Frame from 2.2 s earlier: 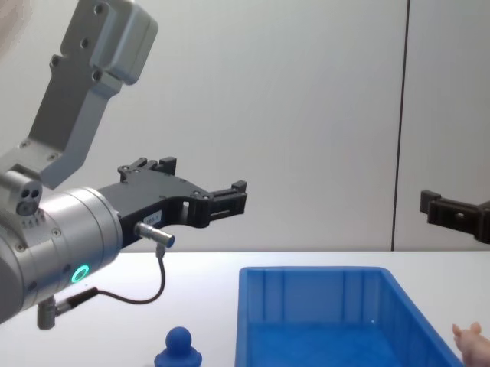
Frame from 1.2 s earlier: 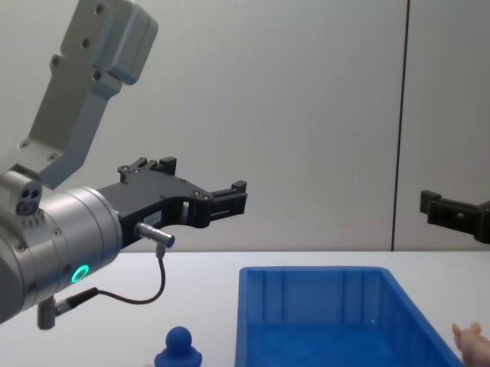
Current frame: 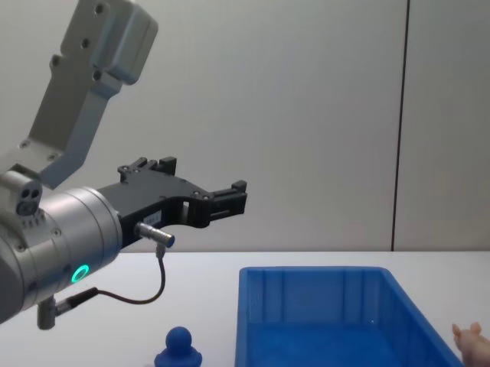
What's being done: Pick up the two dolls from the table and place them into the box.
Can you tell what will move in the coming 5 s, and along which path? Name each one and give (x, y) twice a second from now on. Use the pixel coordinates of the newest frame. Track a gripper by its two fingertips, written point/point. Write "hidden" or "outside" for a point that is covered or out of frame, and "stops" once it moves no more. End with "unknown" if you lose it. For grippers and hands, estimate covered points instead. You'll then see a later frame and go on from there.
brown toy lion: hidden hidden hidden hidden hidden hidden (464, 245) (396, 271) (344, 336) (339, 344) (337, 347)
robot's right gripper: outside outside outside outside outside outside (488, 261)/outside (392, 245)/(410, 243) (330, 266)/(372, 260) (363, 262)/(424, 253) (441, 268)/outside

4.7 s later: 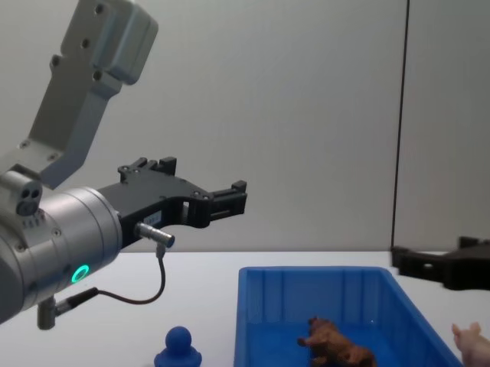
pink toy pig: (475, 348) (475, 348) (475, 348) (475, 348) (474, 344) (463, 294) (418, 254) (358, 296) (357, 313) (355, 330) (354, 344)
robot's right gripper: (393, 257)/(457, 247) (465, 287)/outside (487, 339)/outside outside outside (484, 327)/outside (418, 252)/(441, 247) (352, 247)/(385, 240) (359, 246)/(419, 234) (420, 242)/(487, 230) (446, 241)/outside

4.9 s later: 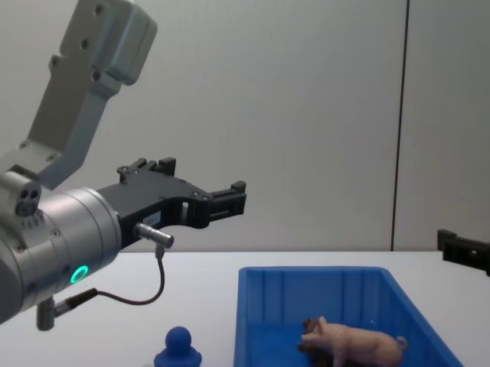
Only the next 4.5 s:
blue rubber duck: (178, 352) (178, 352) (178, 352) (178, 352) (178, 352) (179, 345) (180, 332) (181, 319) (223, 259) (256, 210)
robot's left gripper: (172, 169)/(238, 192) (163, 192)/(227, 213) (151, 234)/(213, 252) (146, 272)/(206, 291) (149, 299)/(206, 320) (159, 322)/(203, 340) (169, 336)/(187, 344) (176, 306)/(188, 310) (207, 231)/(216, 233) (257, 190)/(275, 193)
robot's right gripper: (443, 241)/outside (452, 241)/outside stops

